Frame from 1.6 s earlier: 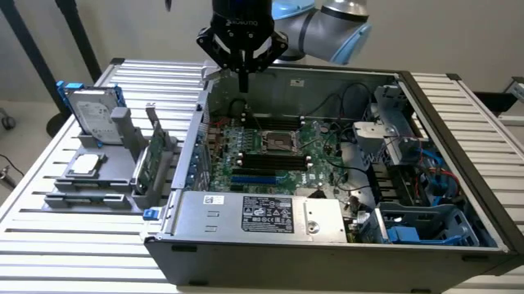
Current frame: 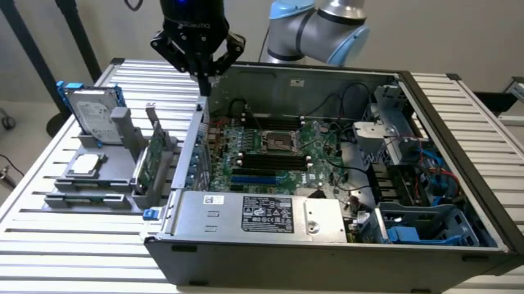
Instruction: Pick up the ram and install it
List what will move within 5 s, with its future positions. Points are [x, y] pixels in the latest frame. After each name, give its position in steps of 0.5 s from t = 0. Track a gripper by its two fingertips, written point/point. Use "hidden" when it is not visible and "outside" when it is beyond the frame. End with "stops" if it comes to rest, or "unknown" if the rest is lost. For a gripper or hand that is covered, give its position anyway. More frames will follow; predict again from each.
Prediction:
gripper: [209, 93]/[208, 92] [194, 94]/[194, 94] [180, 95]/[179, 95] [165, 96]/[165, 96] [151, 97]/[150, 97] [136, 98]/[136, 98] [122, 101]/[122, 101] [108, 103]/[108, 103] [94, 106]/[93, 105] [80, 108]/[79, 108] [70, 111]/[70, 111]

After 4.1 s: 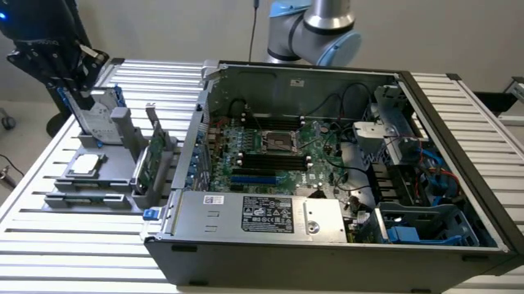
gripper: [91, 106]/[91, 106] [77, 109]/[77, 109] [69, 112]/[69, 112] [66, 116]/[66, 116] [65, 118]/[65, 118] [63, 122]/[62, 122] [63, 129]/[63, 129] [66, 134]/[65, 134] [67, 139]/[67, 139] stops

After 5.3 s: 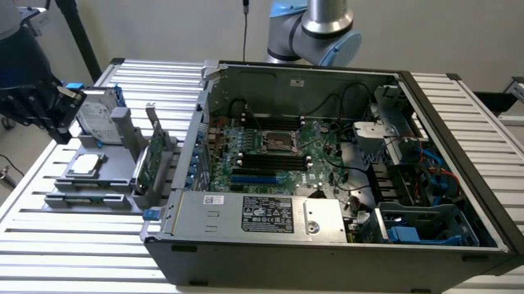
gripper: [67, 140]/[66, 140] [66, 141]/[66, 141] [62, 152]/[62, 152] [61, 157]/[61, 157] [61, 159]/[61, 159] [61, 161]/[61, 161] [62, 162]/[62, 163] [62, 164]/[62, 164] [63, 165]/[62, 165] stops

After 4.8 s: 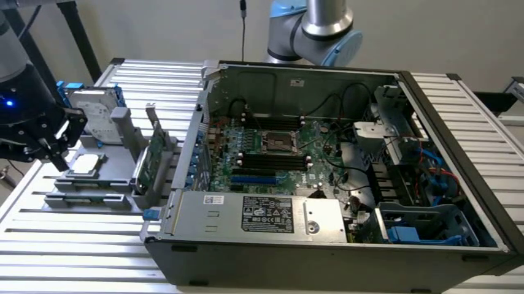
gripper: [63, 168]/[63, 168] [64, 169]/[63, 169] [64, 170]/[64, 170] [65, 171]/[64, 172] [65, 173]/[65, 173] [66, 174]/[65, 174] [66, 175]/[66, 176] [67, 177]/[67, 177] [68, 178]/[67, 178] [69, 179]/[69, 179] [71, 180]/[71, 181]

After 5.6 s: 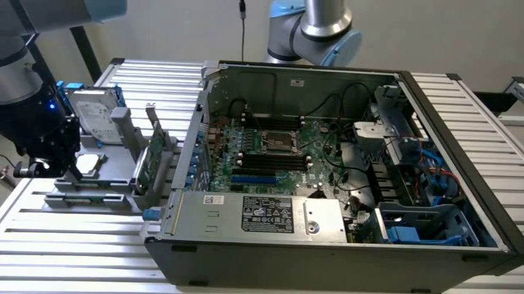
gripper: [75, 181]/[75, 181] [77, 181]/[76, 182] [80, 179]/[74, 189] [83, 178]/[72, 195] [84, 181]/[72, 198] [84, 184]/[72, 201] [85, 187]/[74, 205] [87, 191]/[75, 208] stops

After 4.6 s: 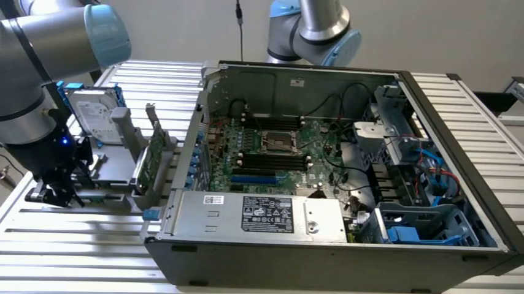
gripper: [88, 190]/[78, 208] [88, 191]/[78, 208] [88, 191]/[79, 209] [88, 192]/[80, 209] [88, 192]/[80, 210] [87, 196]/[82, 207] [87, 198]/[83, 206] stops

